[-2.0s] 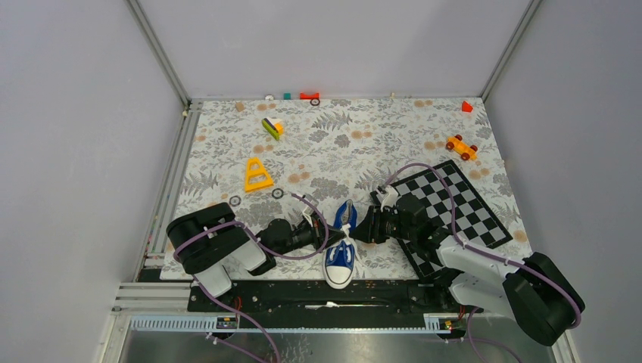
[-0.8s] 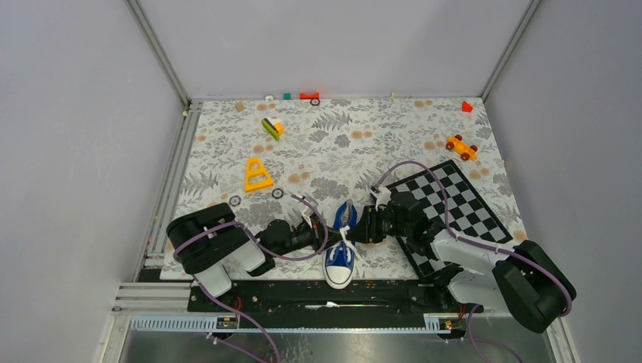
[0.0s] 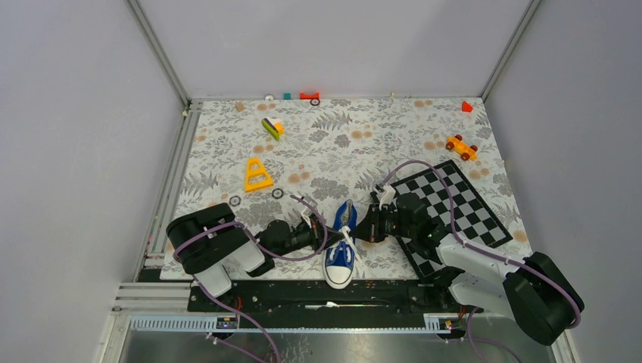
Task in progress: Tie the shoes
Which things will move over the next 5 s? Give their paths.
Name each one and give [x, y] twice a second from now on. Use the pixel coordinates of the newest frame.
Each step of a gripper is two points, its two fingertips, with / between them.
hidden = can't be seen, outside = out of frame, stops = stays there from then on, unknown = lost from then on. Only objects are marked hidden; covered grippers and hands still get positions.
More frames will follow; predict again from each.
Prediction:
robot's left gripper: [344, 234]/[344, 234] [343, 233]/[343, 233] [345, 235]/[345, 235] [343, 236]/[343, 236] [340, 235]/[340, 235] [337, 232]/[337, 232] [337, 231]/[337, 231] [334, 232]/[334, 232] [331, 232]/[331, 232] [320, 220]/[320, 220] [318, 227]/[318, 227]
robot's right gripper: [349, 233]/[349, 233] [351, 236]/[351, 236] [349, 231]/[349, 231] [354, 220]/[354, 220] [360, 222]/[367, 222] [350, 241]/[359, 239] [353, 250]/[353, 250] [371, 237]/[371, 237] [395, 231]/[395, 231] [403, 231]/[403, 231] [406, 232]/[406, 232]

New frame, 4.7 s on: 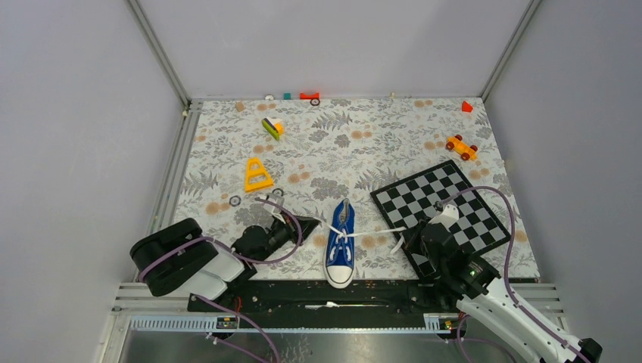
robot's left gripper: [319, 219]/[319, 219] [319, 226]/[319, 226] [316, 220]/[316, 220] [308, 226]/[308, 226] [312, 232]/[312, 232] [313, 221]/[313, 221] [307, 224]/[307, 224] [308, 232]/[308, 232] [315, 233]/[315, 233] stops
robot's right gripper: [404, 232]/[404, 232] [409, 233]/[409, 233] [413, 232]/[413, 232] [412, 235]/[412, 235] [415, 235]/[415, 235] [419, 233]/[419, 233] [419, 233]/[419, 233] [419, 233]/[419, 233] [391, 218]/[410, 223] [333, 215]/[349, 210] [326, 214]/[338, 210]

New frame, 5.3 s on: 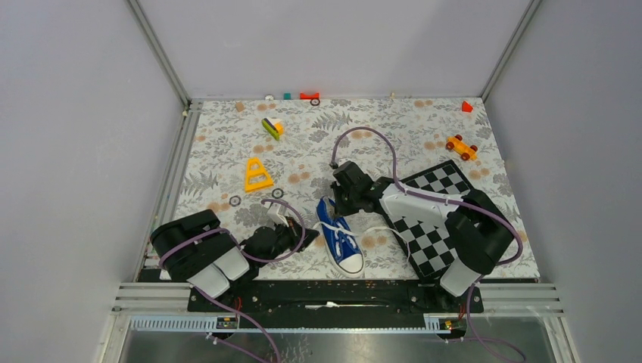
robot's left gripper: [318, 231]/[318, 231] [320, 236]/[320, 236] [321, 238]/[321, 238] [325, 235]/[325, 235] [328, 231]/[328, 231] [328, 230]/[328, 230] [327, 230]/[327, 230] [327, 228]/[327, 228] [325, 229]/[329, 231] [324, 229]/[330, 231] [332, 221]/[338, 225]
robot's right gripper: [337, 211]/[337, 211] [351, 211]/[351, 211] [347, 207]/[362, 205] [339, 226]/[346, 214] [332, 226]/[336, 212] [327, 229]/[331, 214] [326, 221]/[327, 216] [326, 221]/[328, 215] [331, 217]/[331, 217] [339, 219]/[339, 219] [341, 216]/[341, 216]

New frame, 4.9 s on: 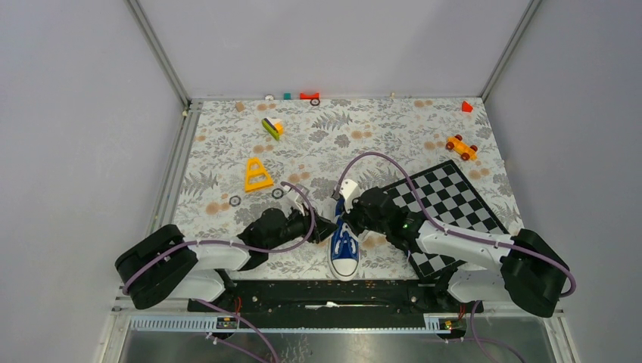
robot's right gripper: [340, 216]/[340, 216] [341, 217]/[343, 216] [343, 219]/[348, 212] [336, 220]/[341, 212] [334, 213]/[334, 213] [343, 215]/[343, 215] [341, 219]/[344, 214] [333, 218]/[337, 211] [328, 219]/[332, 210] [328, 219]/[331, 212] [338, 221]/[342, 212]

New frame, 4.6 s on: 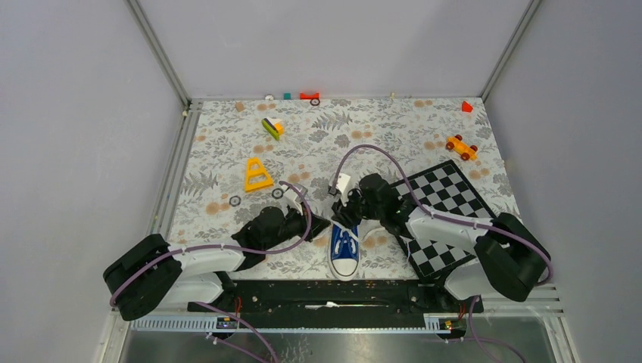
robot's left gripper: [330, 222]/[330, 222] [331, 229]/[331, 229] [328, 232]/[328, 232] [330, 231]/[330, 231] [329, 231]/[329, 231] [329, 230]/[329, 230] [329, 229]/[329, 229] [332, 227]/[332, 227] [331, 221]/[335, 225] [336, 220]/[343, 227] [344, 222]/[344, 222]
robot's right gripper: [332, 217]/[336, 210] [338, 226]/[342, 217] [336, 230]/[339, 221] [331, 225]/[333, 215] [326, 225]/[327, 217] [327, 221]/[327, 221] [337, 219]/[337, 219] [341, 217]/[341, 217] [344, 218]/[344, 218] stops

